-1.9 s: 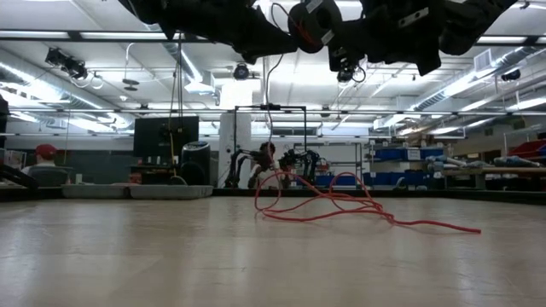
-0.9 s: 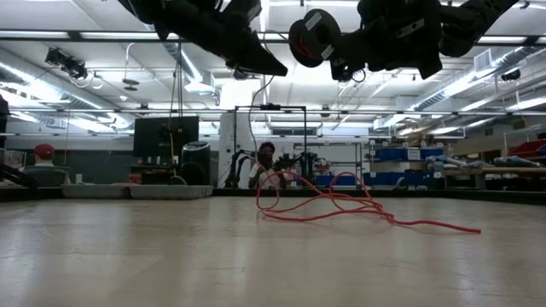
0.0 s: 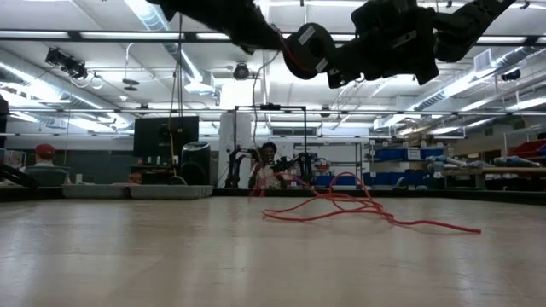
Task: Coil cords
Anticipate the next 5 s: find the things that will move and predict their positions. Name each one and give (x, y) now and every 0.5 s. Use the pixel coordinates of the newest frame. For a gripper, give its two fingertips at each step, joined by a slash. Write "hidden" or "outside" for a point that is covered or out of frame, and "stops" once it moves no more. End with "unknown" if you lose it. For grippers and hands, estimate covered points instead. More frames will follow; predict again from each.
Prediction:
black spool: (309, 50) (290, 37) (287, 26) (290, 40) (289, 39) (287, 29) (296, 20) (304, 8) hidden hidden hidden
robot's left gripper: (291, 50)/(291, 50) (300, 44)/(300, 44) (310, 53)/(310, 53) (301, 51)/(301, 51) (302, 33)/(302, 33) (309, 56)/(309, 55) (308, 62)/(308, 62) (312, 54)/(312, 54) (310, 49)/(310, 49) (321, 32)/(321, 32) (317, 31)/(317, 31)
robot's right gripper: (325, 55)/(324, 55) (304, 45)/(304, 45) (299, 32)/(299, 32) (308, 45)/(308, 45) (298, 46)/(298, 46) (299, 38)/(299, 38) (308, 29)/(308, 29) (324, 7)/(324, 7) outside outside outside

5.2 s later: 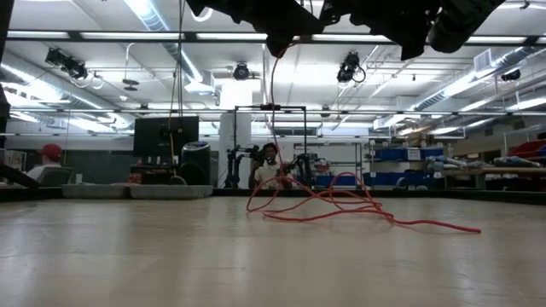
black spool: hidden hidden hidden hidden hidden (297, 46) (307, 51) (318, 55) (327, 60) (330, 63) (333, 66)
red cord: (322, 180) (321, 181) (321, 182) (321, 183) (321, 184) (321, 185) (325, 186) (328, 187) stops
robot's left gripper: (321, 29)/(321, 29) (323, 28)/(323, 28) (311, 57)/(311, 57) (286, 76)/(286, 76) (284, 80)/(284, 79) (282, 83)/(282, 80) (272, 77)/(272, 74) (280, 69)/(280, 66) (304, 51)/(304, 48) (311, 48)/(312, 45) (305, 49)/(308, 46)
robot's right gripper: outside outside outside (306, 11)/(305, 11) (303, 46)/(303, 46) (307, 52)/(307, 52) (313, 56)/(313, 56) (321, 65)/(321, 65) (341, 67)/(341, 67) (347, 58)/(347, 58) (346, 53)/(346, 53)

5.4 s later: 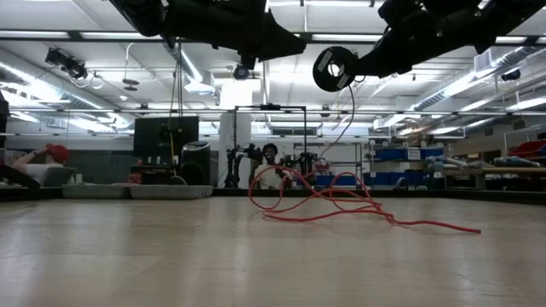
black spool: (335, 69) (336, 68) (333, 64) (327, 56) (315, 55) (315, 46) (312, 42) (297, 19) (286, 1) (290, 0) (297, 0)
red cord: (332, 188) (332, 188) (331, 187) (330, 187) (329, 186) (328, 184) (328, 184) (326, 181) stops
robot's left gripper: (303, 50)/(306, 46) (299, 57)/(301, 54) (297, 60)/(298, 58) (300, 53)/(301, 51) (299, 56)/(299, 54) (302, 46)/(302, 46) (301, 47)/(302, 47) (280, 28)/(280, 28) outside outside outside
robot's right gripper: (345, 71)/(345, 71) (345, 72)/(345, 72) (343, 70)/(343, 70) (334, 61)/(334, 61) (324, 60)/(324, 60) (323, 51)/(323, 51) (323, 47)/(322, 49) (355, 21)/(351, 25) (330, 46)/(325, 51) (310, 66)/(306, 69) (305, 66)/(301, 69)

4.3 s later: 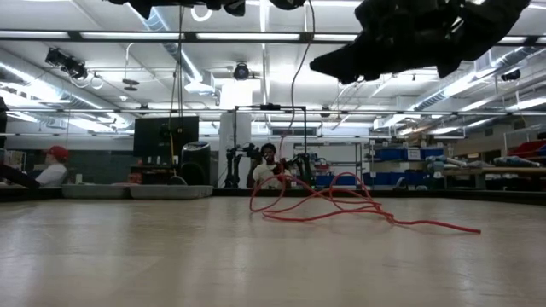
black spool: (287, 0) (294, 0) (299, 0) (299, 0) hidden hidden hidden (302, 0) (307, 0) (303, 10) (299, 17)
robot's left gripper: outside outside outside outside outside outside outside outside outside (287, 29)/(287, 29) (281, 0)/(281, 0)
robot's right gripper: (314, 61)/(310, 65) (304, 68)/(301, 70) (305, 65)/(302, 67) (303, 64)/(303, 64) (286, 46)/(285, 46) (283, 58)/(283, 58) (288, 50)/(288, 50) (289, 25)/(289, 25) (289, 30)/(289, 30) (311, 55)/(311, 55) (316, 57)/(316, 57)

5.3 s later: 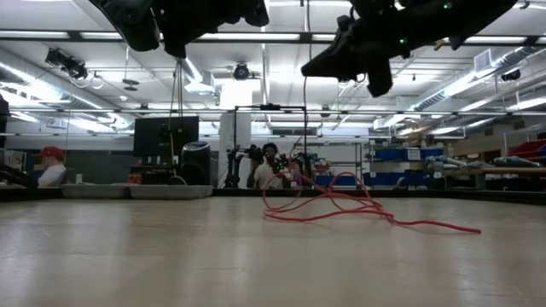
black spool: hidden hidden hidden hidden hidden hidden hidden hidden (299, 4) (301, 14) (302, 21)
red cord: (331, 177) (328, 170) (326, 168) (325, 168) (324, 168) (325, 168) (328, 173) (330, 177) (335, 179) stops
robot's left gripper: outside outside outside outside outside outside outside outside outside (284, 12)/(284, 12) (286, 22)/(286, 22)
robot's right gripper: (303, 70)/(303, 70) (282, 43)/(282, 43) (275, 26)/(275, 26) (271, 11)/(271, 11) (260, 30)/(260, 30) (260, 31)/(260, 31) (270, 65)/(269, 61) (341, 79)/(337, 79) (335, 13)/(332, 16) outside outside

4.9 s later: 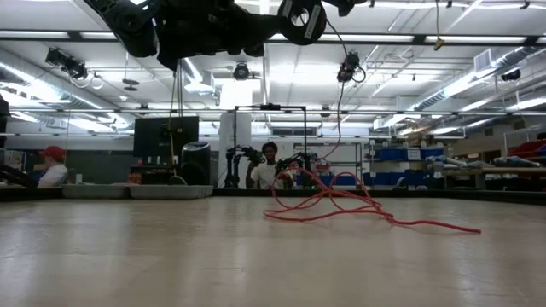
black spool: (302, 20) (303, 24) (304, 25) (304, 24) (304, 24) (304, 26) (306, 35) (309, 24) (304, 4) stops
robot's left gripper: (286, 22)/(286, 22) (287, 23)/(287, 23) (289, 25)/(289, 25) (289, 24)/(289, 24) (288, 20)/(288, 20) (289, 19)/(289, 19) (292, 23)/(291, 22) (286, 38)/(285, 35) (292, 46)/(292, 40) (307, 62)/(308, 56) (311, 57)/(312, 51)
robot's right gripper: outside outside/(296, 4) (296, 2)/(296, 6) (297, 7)/(297, 11) (298, 12)/(298, 16) (299, 19)/(299, 20) (300, 24)/(300, 24) (304, 21)/(304, 21) outside outside outside

